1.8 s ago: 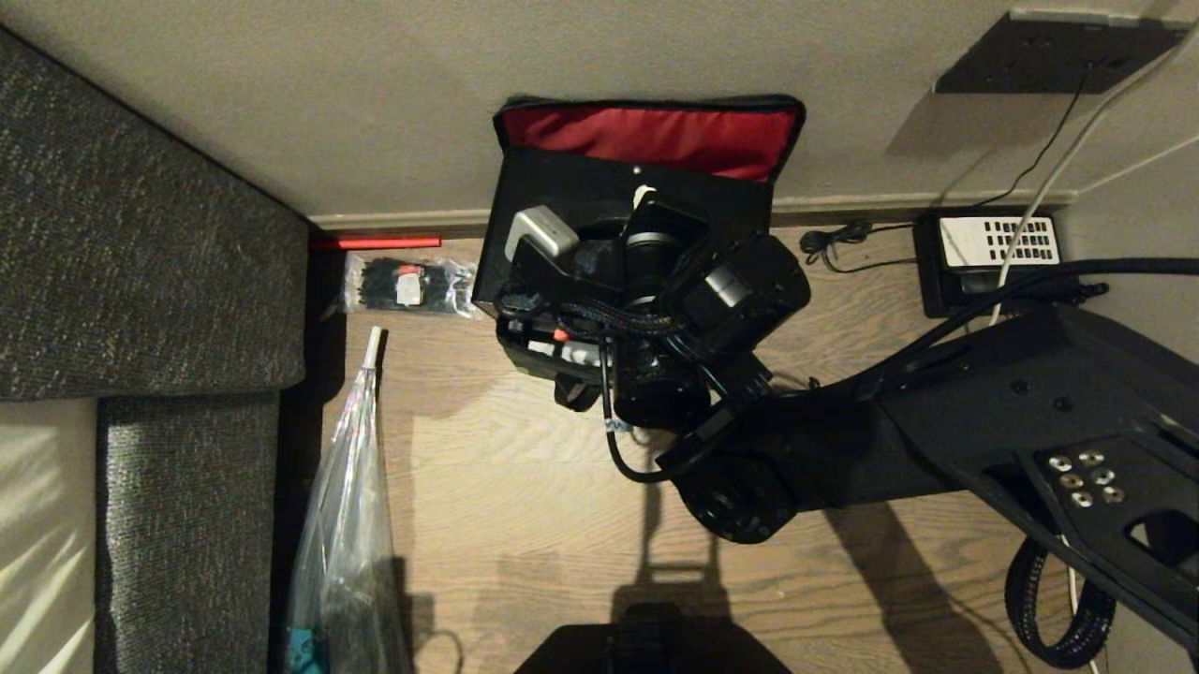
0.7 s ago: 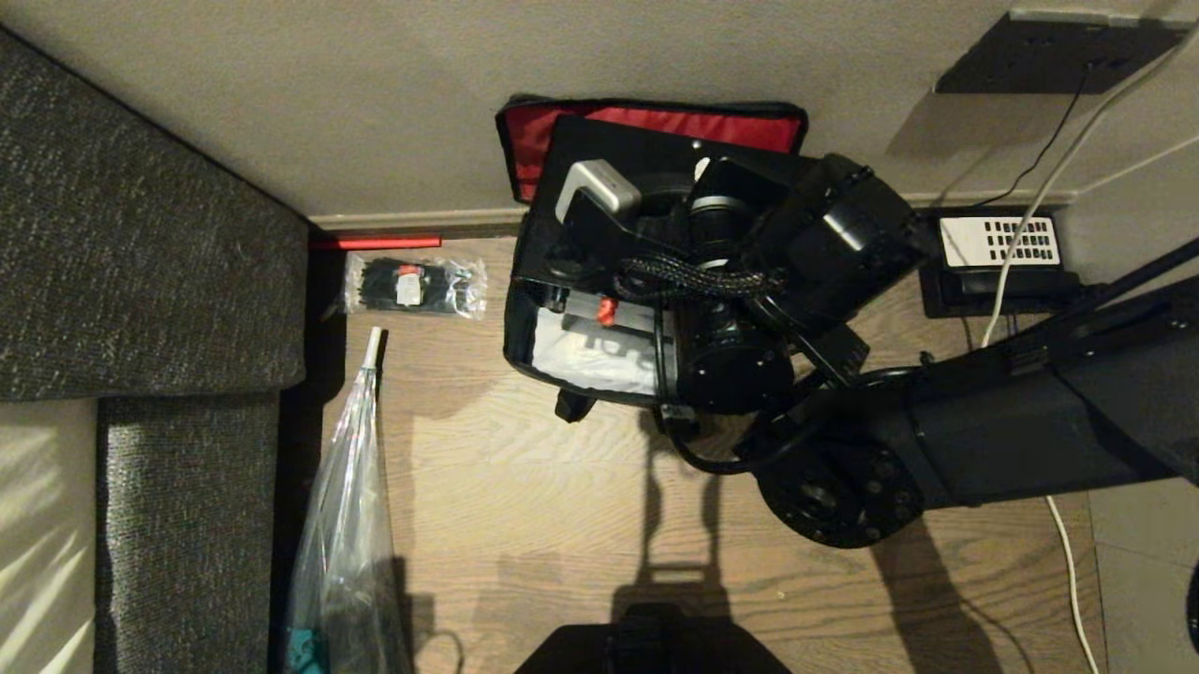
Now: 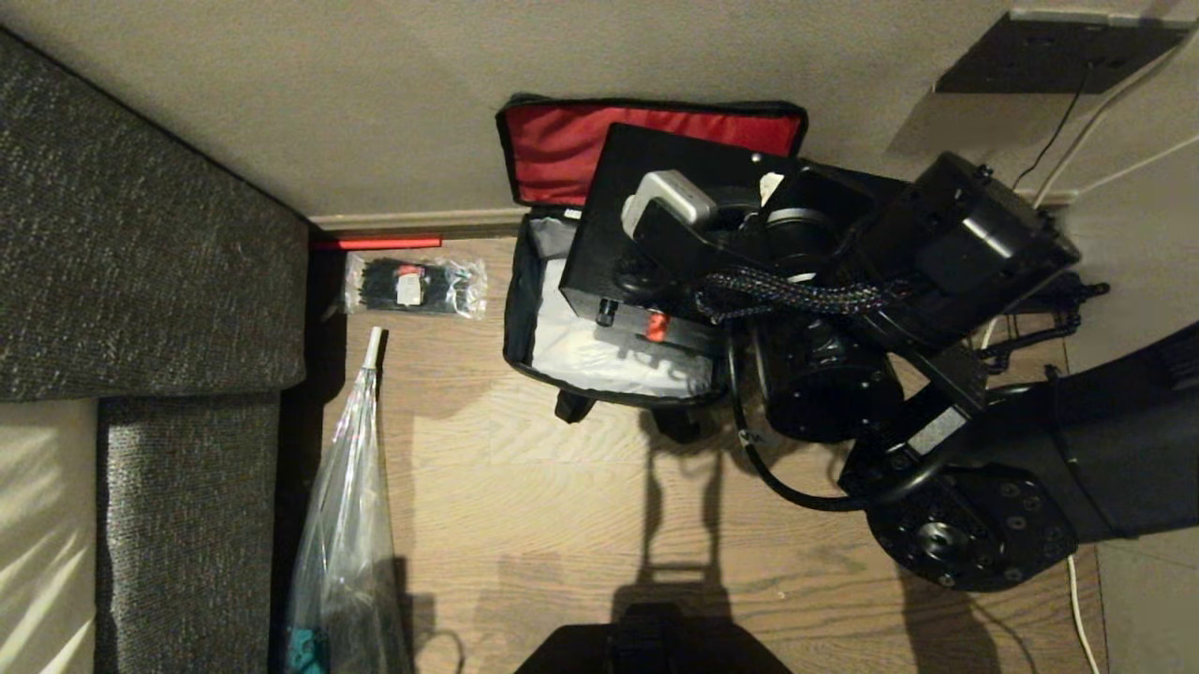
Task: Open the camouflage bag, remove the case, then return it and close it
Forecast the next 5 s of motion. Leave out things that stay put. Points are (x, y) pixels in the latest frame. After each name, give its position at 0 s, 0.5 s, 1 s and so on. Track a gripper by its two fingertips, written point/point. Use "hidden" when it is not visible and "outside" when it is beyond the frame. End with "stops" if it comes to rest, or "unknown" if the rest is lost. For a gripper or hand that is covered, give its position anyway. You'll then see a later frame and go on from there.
black case with handle: (732, 251) (787, 258) (825, 268) (862, 278) (895, 285) (939, 293) (970, 305) (949, 323) (921, 342) (892, 360) (889, 363)
robot's right gripper: (746, 170)/(752, 161) (814, 175)/(821, 166) (881, 190)/(888, 182) (917, 203)/(924, 195) (961, 207)/(969, 199) (1027, 212)/(1037, 203) (1074, 235)/(1084, 227) (1027, 277)/(1035, 270) (974, 306)/(981, 300) (951, 325)/(956, 320) (946, 334)/(951, 329)

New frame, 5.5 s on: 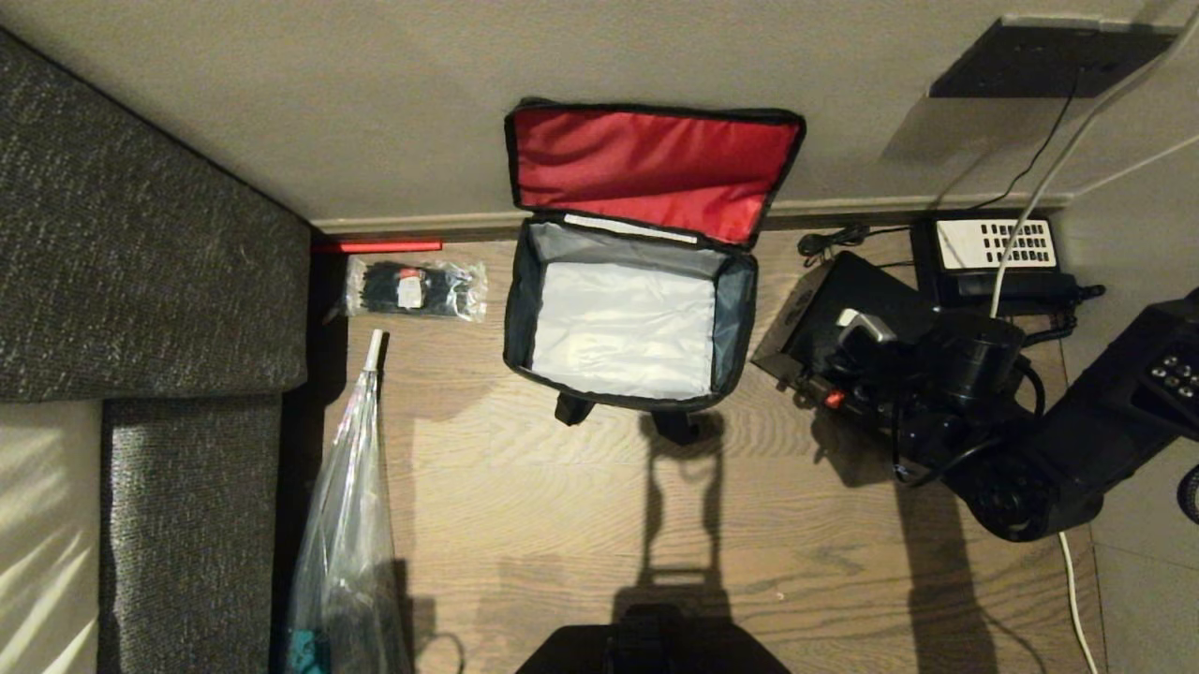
robot's right gripper: (931, 345)/(938, 336) (904, 388)/(936, 345) (927, 410)/(968, 346) (1072, 423)/(1073, 420) outside outside outside outside stops

